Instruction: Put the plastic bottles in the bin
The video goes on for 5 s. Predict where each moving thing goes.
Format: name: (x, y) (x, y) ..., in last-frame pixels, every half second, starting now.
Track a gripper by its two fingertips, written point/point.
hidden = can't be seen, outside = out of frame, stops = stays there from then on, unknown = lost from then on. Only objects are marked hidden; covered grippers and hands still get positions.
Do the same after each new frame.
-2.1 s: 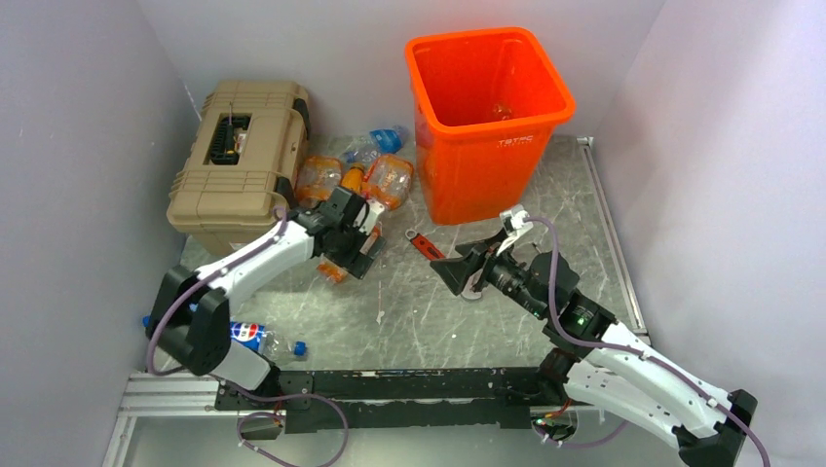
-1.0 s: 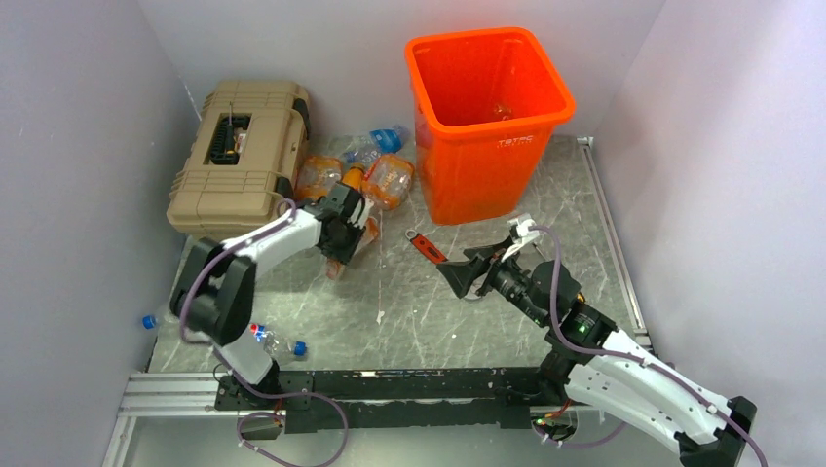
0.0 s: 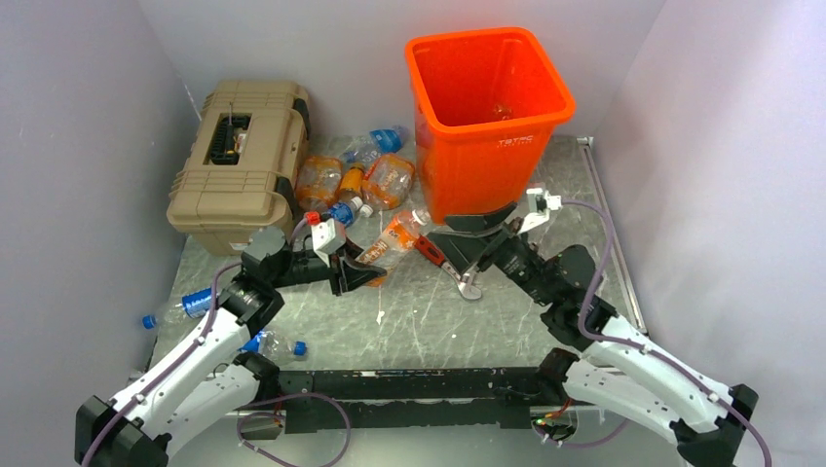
small orange-label bottle: (392, 244) (393, 248) (395, 249) (411, 242) (497, 148) (511, 77) (497, 85) (482, 99) (469, 116) (463, 123) (463, 123)
robot's left gripper: (384, 262)/(386, 271) (388, 266)/(389, 274) (387, 266)/(389, 274) (383, 247)/(393, 284) (364, 233)/(384, 268) (326, 212)/(360, 236) (317, 211)/(354, 230) (321, 215)/(357, 234) (322, 216)/(358, 234) (316, 222)/(353, 237) (335, 219)/(364, 241)
robot's right gripper: (429, 231)/(444, 216) (410, 219)/(421, 210) (409, 217)/(414, 214) (422, 214)/(429, 210) (546, 112)/(559, 108) (529, 31)/(545, 35) (522, 32)/(535, 36) (480, 62)/(515, 73) (479, 53)/(515, 63) (456, 201)/(480, 189) (460, 267)/(481, 258)

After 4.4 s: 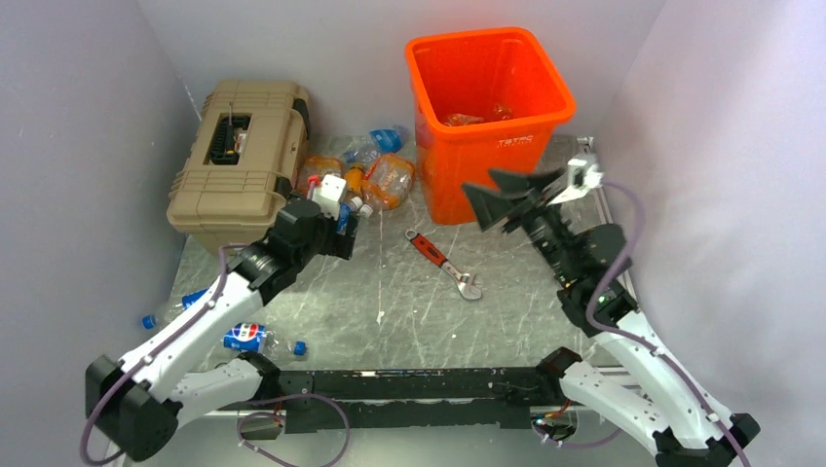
blue-label bottle with white cap: (327, 223) (327, 223) (327, 223) (327, 223) (327, 223) (327, 216) (338, 213) (362, 232) (364, 239) stops
robot's left gripper: (314, 220)/(352, 234) (334, 221)/(363, 242) (322, 213)/(349, 235) (310, 216)/(337, 235) (318, 228)/(339, 242) (319, 229)/(337, 240) (336, 214)/(355, 227) (370, 243)/(379, 263) stops
robot's right gripper: (462, 181)/(487, 169) (460, 266)/(480, 258) (465, 275)/(486, 265) (463, 275)/(485, 265) (459, 273)/(482, 264) (458, 267)/(481, 258) (451, 253)/(473, 242) (426, 244)/(442, 226) (395, 212)/(411, 191) (357, 219)/(376, 197) (359, 221)/(372, 208)

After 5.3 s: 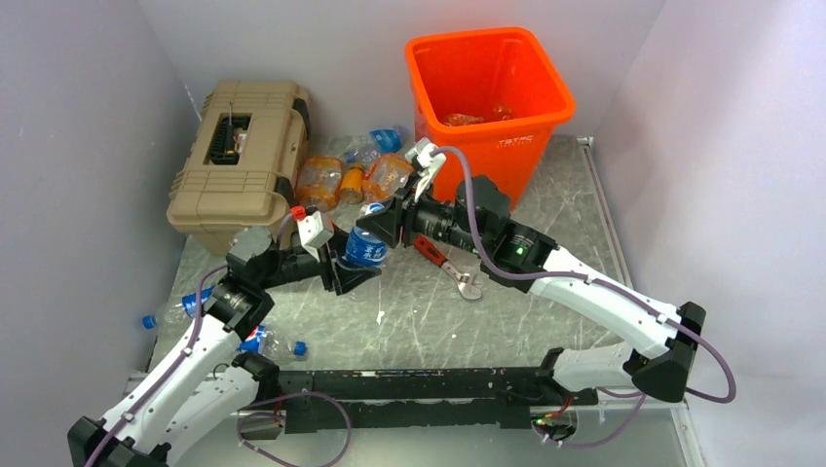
blue-label bottle with white cap: (365, 243) (380, 238) (439, 200) (510, 96) (512, 61) (479, 93) (476, 109) (474, 111) (452, 119) stops
robot's left gripper: (373, 247)/(380, 269) (366, 237)/(381, 274) (340, 220)/(366, 254) (327, 215)/(359, 239) (312, 210)/(348, 230) (311, 211)/(347, 229) (313, 212)/(349, 230) (315, 212)/(350, 231) (313, 213)/(349, 230) (322, 214)/(358, 230) (369, 213)/(401, 226)
robot's right gripper: (358, 219)/(367, 210) (361, 222)/(370, 213) (447, 173)/(460, 166) (534, 74)/(554, 75) (533, 21)/(550, 26) (484, 65)/(498, 68) (477, 83)/(492, 84) (464, 76)/(497, 78) (423, 70)/(469, 66) (418, 225)/(447, 210) (443, 271)/(468, 260)

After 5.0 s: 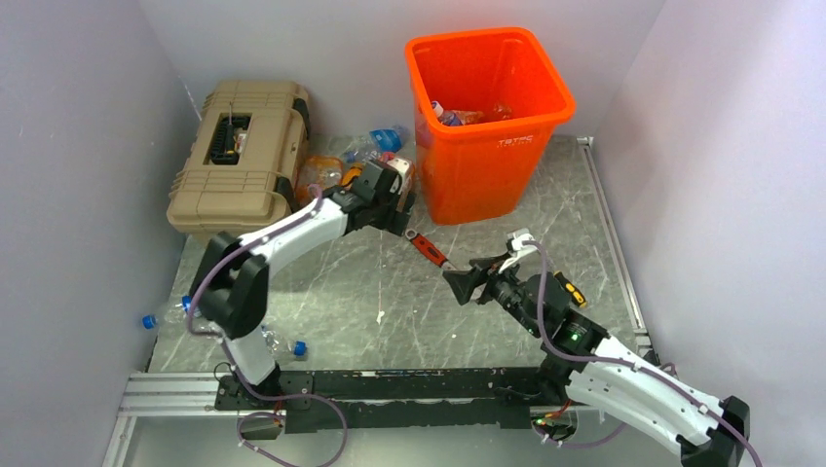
large orange-label bottle: (387, 183) (388, 184) (389, 184) (390, 184) (385, 187) (374, 182) (384, 234) (396, 289) (396, 300) (396, 305) (402, 297)
robot's left gripper: (370, 212)/(401, 225) (351, 204)/(380, 218) (360, 207)/(382, 221) (366, 213)/(376, 220) (356, 218)/(365, 224) (343, 220)/(352, 230) (364, 245)/(367, 260) (357, 264)/(358, 276) (359, 271)/(358, 282) (358, 274)/(357, 285) (358, 278)/(356, 289)
robot's right gripper: (445, 271)/(470, 260) (449, 274)/(474, 262) (449, 274)/(474, 262) (449, 274)/(474, 263) (450, 277)/(475, 265) (434, 259)/(461, 241) (443, 225)/(470, 200) (416, 238)/(440, 221) (388, 277)/(406, 255) (388, 295)/(407, 274) (384, 304)/(393, 294)

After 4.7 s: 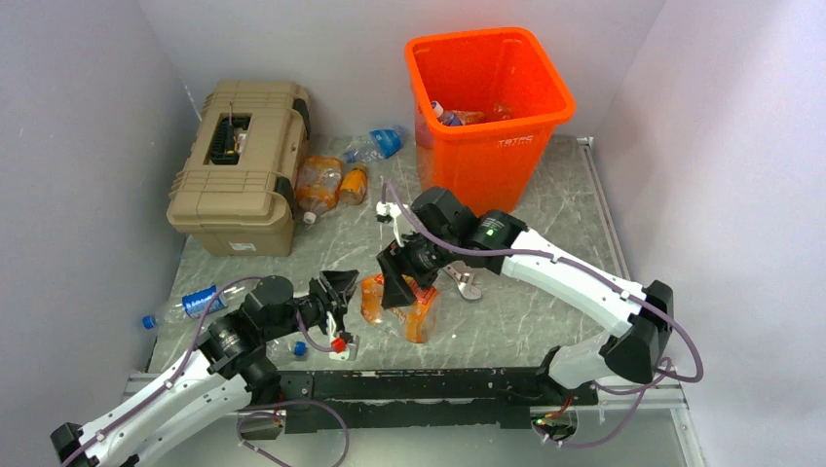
large orange-label bottle: (395, 306) (409, 290) (424, 265) (442, 228) (434, 223) (419, 230) (411, 238) (405, 244) (411, 235) (457, 154) (487, 97)
robot's left gripper: (358, 274)/(356, 285) (360, 268)/(357, 293) (370, 230)/(387, 274) (403, 205)/(416, 233) (430, 214)/(423, 234) (423, 228)/(420, 239) (405, 224)/(407, 238) (399, 237)/(403, 250) (399, 236)/(403, 250) (354, 207)/(379, 244) (283, 217)/(325, 236)
robot's right gripper: (383, 305)/(399, 286) (385, 300)/(394, 290) (428, 236)/(441, 226) (446, 214)/(457, 205) (438, 223)/(446, 211) (423, 229)/(434, 213) (437, 211)/(463, 182) (401, 207)/(428, 182) (406, 201)/(418, 191) (438, 165)/(453, 157) (557, 8)/(576, 16)

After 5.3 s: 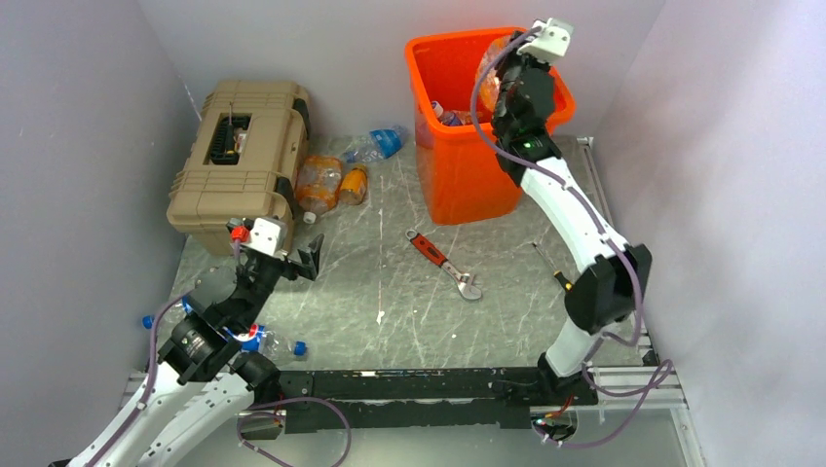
large orange-label bottle: (498, 74) (476, 100) (477, 108) (492, 110) (505, 112) stops
robot's left gripper: (279, 216)/(322, 233) (283, 217)/(325, 235) (285, 217)/(327, 235) (289, 217)/(331, 235) (293, 218)/(334, 235) (288, 218)/(330, 232) (289, 229)/(329, 241) (256, 291)/(296, 273) (257, 333)/(285, 301) (254, 332)/(281, 298) (262, 313)/(293, 285)
robot's right gripper: (518, 35)/(534, 41) (488, 67)/(503, 70) (468, 74)/(506, 81) (461, 51)/(508, 54) (404, 179)/(440, 160) (393, 252)/(421, 234) (404, 282)/(431, 266) (403, 292)/(429, 276) (399, 297)/(425, 281) stops

